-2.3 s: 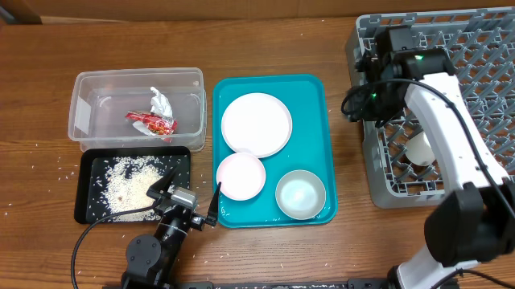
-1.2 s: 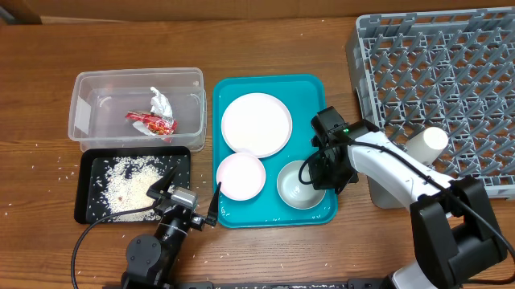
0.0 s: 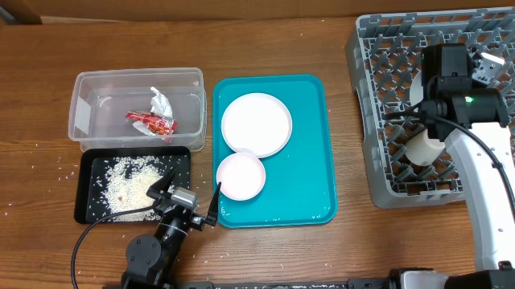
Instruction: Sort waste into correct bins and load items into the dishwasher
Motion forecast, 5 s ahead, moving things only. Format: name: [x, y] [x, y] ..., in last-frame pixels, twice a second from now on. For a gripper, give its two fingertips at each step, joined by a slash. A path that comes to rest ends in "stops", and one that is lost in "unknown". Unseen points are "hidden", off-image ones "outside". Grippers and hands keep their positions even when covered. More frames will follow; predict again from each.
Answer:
grey-white bowl: [432, 91] [400, 96] [368, 101] [348, 104] hidden hidden [443, 96] [430, 100] [426, 98] [425, 98] [430, 98]
robot's right gripper: [467, 106]/[468, 106] [473, 87]/[474, 87] [417, 114]/[417, 114] [425, 97]/[426, 97] [450, 102]/[451, 102] [449, 115]/[450, 115] [459, 106]/[459, 106] [445, 109]/[446, 109] [432, 106]/[433, 106] [445, 102]/[446, 102] [444, 99]/[445, 99]

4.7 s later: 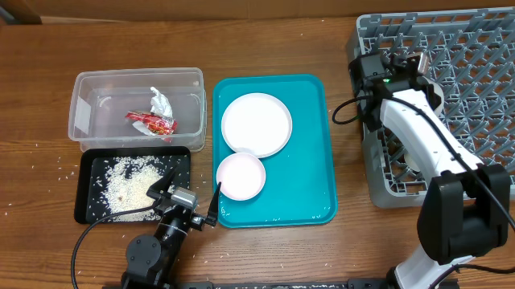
grey-white bowl: [425, 99] [433, 97] [422, 104] [404, 112] [393, 116] stops
small pink bowl: [241, 176] [241, 176] [241, 176] [241, 176] [241, 176] [241, 176] [271, 155] [348, 102] [424, 49] [426, 44] [414, 53]
robot's right gripper: [438, 104]/[439, 104] [446, 99]/[447, 99] [430, 104]/[430, 104] [408, 117]/[424, 107] [311, 130]/[332, 125] [248, 179]/[269, 176] [269, 183]/[269, 183] [321, 94]/[322, 94] [444, 46]/[444, 46] [436, 47]/[436, 47] [425, 54]/[425, 54]

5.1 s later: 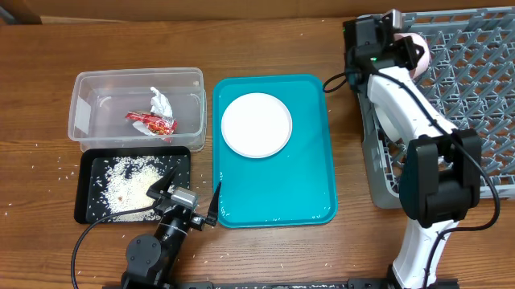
small pink bowl: [412, 55] [392, 74] [385, 75] stops
pale pink plate: [257, 125] [257, 125] [257, 125] [257, 126] [261, 131] [264, 136] [265, 137] [264, 137] [334, 98] [422, 49] [467, 39]
robot's right gripper: [419, 56]/[420, 55] [373, 67]/[396, 53] [295, 89]/[318, 84] [262, 125]/[287, 123] [272, 140]/[292, 142] [275, 148]/[286, 151] [287, 142]/[303, 146] [292, 153]/[299, 156] [326, 129]/[327, 129] [475, 78]/[475, 78] [498, 69]/[498, 69]

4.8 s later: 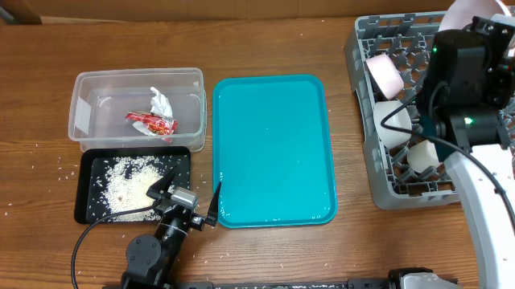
pale pink plate: [475, 20] [456, 67] [443, 96] stops
robot's right gripper: [511, 65]/[512, 65] [477, 72]/[477, 72] [412, 72]/[450, 64] [303, 129]/[338, 126] [305, 79]/[336, 82] [230, 70]/[250, 48] [172, 194]/[200, 152] [355, 63]/[394, 66] [385, 105]/[432, 85] [394, 116]/[446, 107] [358, 147]/[401, 126]

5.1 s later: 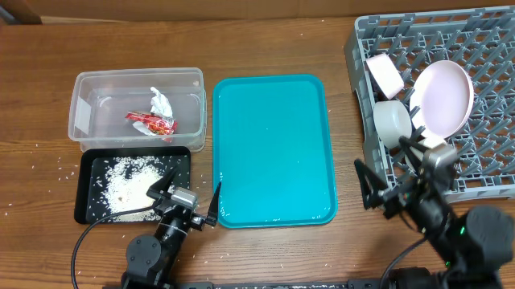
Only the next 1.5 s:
robot's right gripper: [354, 164]/[396, 142] [333, 190]/[368, 165] stops

